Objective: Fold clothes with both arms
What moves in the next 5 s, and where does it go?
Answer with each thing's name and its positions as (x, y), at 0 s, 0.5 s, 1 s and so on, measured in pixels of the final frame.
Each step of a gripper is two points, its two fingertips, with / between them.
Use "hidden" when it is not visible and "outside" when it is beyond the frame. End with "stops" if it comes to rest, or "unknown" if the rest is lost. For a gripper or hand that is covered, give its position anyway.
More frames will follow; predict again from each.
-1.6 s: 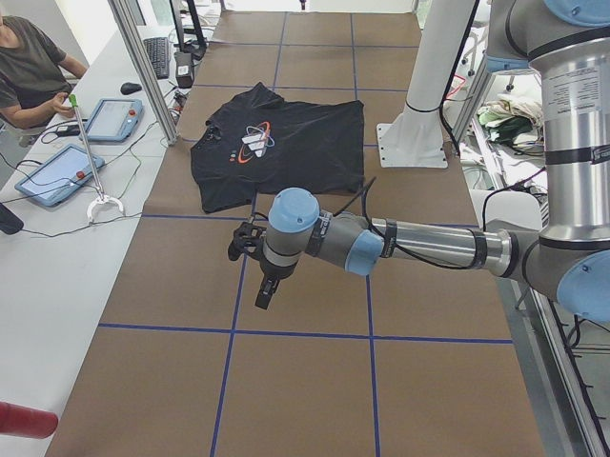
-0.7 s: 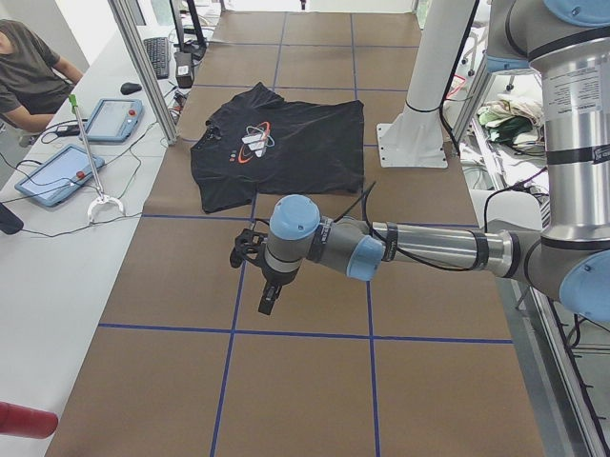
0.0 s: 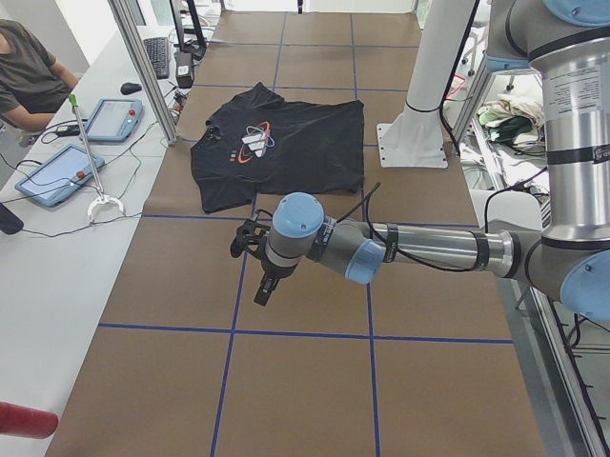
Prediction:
robot's left gripper: (261, 294)/(277, 265) (261, 293)/(277, 264) (261, 292)/(277, 262) (260, 288)/(275, 258) (260, 287)/(275, 257) (260, 287)/(275, 257) (260, 287)/(275, 258) (260, 288)/(275, 258) (260, 288)/(275, 258) (260, 288)/(275, 258) (256, 283)/(271, 254)
robot's right gripper: (295, 19)/(293, 14) (274, 32)/(274, 26) (259, 54)/(263, 49) (259, 70)/(263, 65) (259, 80)/(262, 75) (259, 84)/(261, 79) (257, 84)/(259, 82) (256, 83)/(256, 83) (253, 84)/(253, 84) (244, 101)/(244, 101) (239, 113)/(239, 113)

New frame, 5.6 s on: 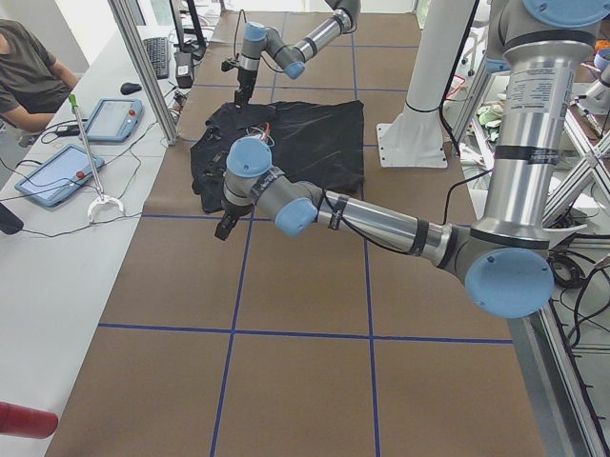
robot's left gripper: (225, 236)/(242, 210) (208, 200)/(224, 180) (198, 197)/(213, 182) (197, 203)/(210, 191) (201, 209)/(212, 199) (203, 212)/(212, 203) (203, 212)/(212, 203) (204, 211)/(210, 205) (204, 205)/(204, 205) (202, 194)/(203, 194) (214, 163)/(214, 163)
robot's right gripper: (239, 114)/(244, 110) (256, 99)/(263, 94) (261, 90)/(268, 86) (270, 82)/(276, 78) (273, 82)/(279, 78) (273, 82)/(279, 78) (274, 83)/(279, 78) (274, 83)/(279, 79) (274, 84)/(279, 79) (274, 83)/(280, 79) (274, 77)/(279, 73)

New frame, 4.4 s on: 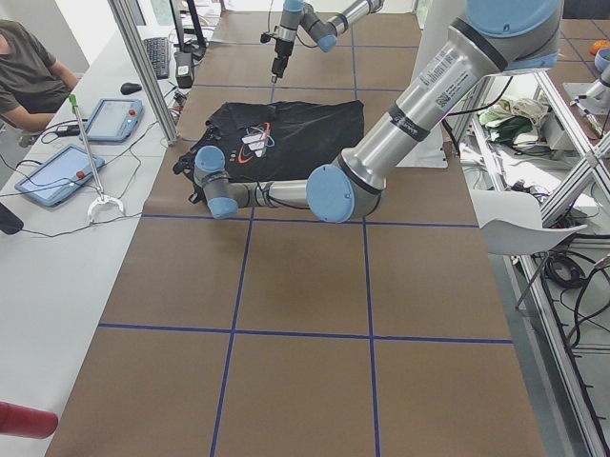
robot's left gripper: (202, 198)/(202, 198) (211, 169)/(211, 169) (230, 141)/(230, 141) (233, 142)/(235, 135) (240, 145)/(246, 124) (257, 142)/(262, 120) (265, 140)/(269, 117) (271, 135)/(275, 111) (274, 135)/(278, 112) (274, 137)/(278, 114) (279, 138)/(283, 114)
robot's right gripper: (274, 83)/(280, 79) (274, 78)/(279, 74) (274, 76)/(279, 71) (273, 76)/(279, 72) (275, 77)/(283, 74) (311, 88)/(319, 86) (339, 91)/(347, 88) (353, 99)/(360, 96) (355, 105)/(361, 102) stops

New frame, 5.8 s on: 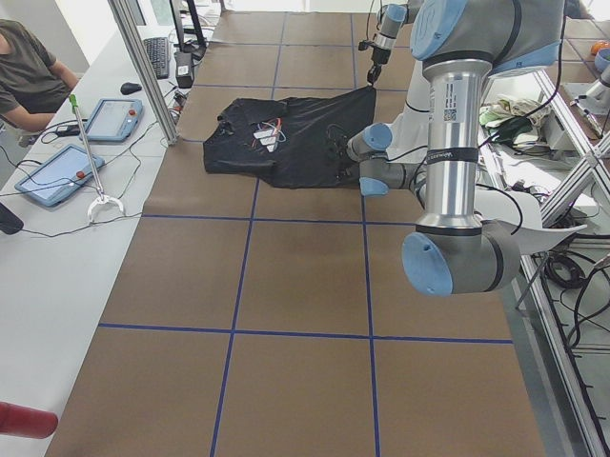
black printed T-shirt: (294, 140) (294, 140) (295, 140) (295, 140) (295, 139) (297, 138) (299, 134) (302, 131) (293, 132) (283, 133) (273, 135)
robot's left gripper: (332, 170)/(331, 147) (356, 187)/(353, 165) (365, 189)/(363, 169) (367, 186)/(364, 169) (365, 185)/(364, 175) (365, 177)/(365, 177) (369, 157)/(369, 156) (370, 127)/(370, 126) (322, 119)/(322, 119) (281, 128)/(281, 128) (251, 146)/(251, 145)
robot's right gripper: (367, 91)/(367, 91) (370, 90)/(370, 90) (370, 90)/(370, 90) (369, 90)/(370, 90) (369, 89)/(370, 89) (369, 88)/(370, 88) (369, 78)/(369, 78) (363, 62)/(364, 62) (337, 56)/(338, 56) (303, 62)/(304, 62) (280, 69)/(281, 69)

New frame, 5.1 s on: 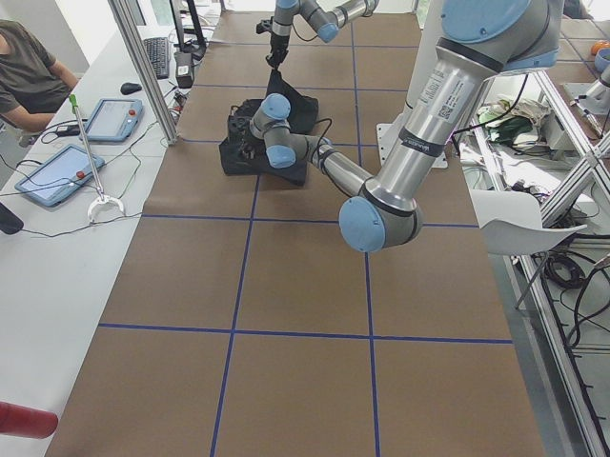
black printed T-shirt: (271, 135) (269, 137) (267, 138) (266, 139) (266, 139) (266, 139) (266, 139) (267, 138) (269, 137) (270, 135) (293, 131)
robot's left gripper: (244, 151)/(244, 151) (229, 163)/(229, 161) (224, 174)/(224, 160) (224, 162)/(224, 148) (225, 159)/(225, 144) (225, 157)/(225, 143) (226, 157)/(225, 143) (227, 163)/(226, 148) (227, 163)/(226, 149) (227, 159)/(227, 145) (235, 150)/(235, 135)
robot's right gripper: (275, 73)/(275, 73) (258, 84)/(258, 84) (239, 91)/(244, 87) (243, 86)/(255, 80) (268, 85)/(279, 83) (288, 96)/(298, 94) (303, 97)/(312, 95) (305, 101)/(312, 98) (308, 101)/(309, 101) (313, 94)/(313, 94) (347, 90)/(347, 89)

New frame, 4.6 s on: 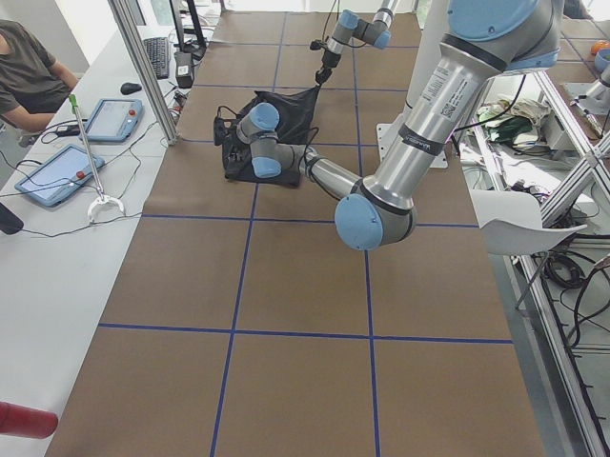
black printed T-shirt: (271, 135) (296, 130) (316, 126) (322, 126) (322, 126) (322, 126) (322, 126) (322, 126) (314, 128) (300, 133) (286, 138)
robot's left gripper: (228, 158)/(228, 143) (237, 150)/(237, 135) (244, 148)/(245, 133) (256, 151)/(256, 136) (288, 163)/(286, 150) (298, 174)/(297, 162) (301, 175)/(300, 166) (299, 169)/(299, 169) (274, 166)/(274, 166) (228, 150)/(228, 149) (210, 143)/(210, 140)
robot's right gripper: (315, 92)/(315, 92) (353, 90)/(353, 90) (389, 95)/(390, 94) (385, 90)/(391, 87) (351, 69)/(362, 68) (336, 65)/(347, 63) (335, 66)/(345, 64) (334, 66)/(345, 64) (334, 65)/(345, 63) (332, 63)/(343, 62) (328, 67)/(339, 66)

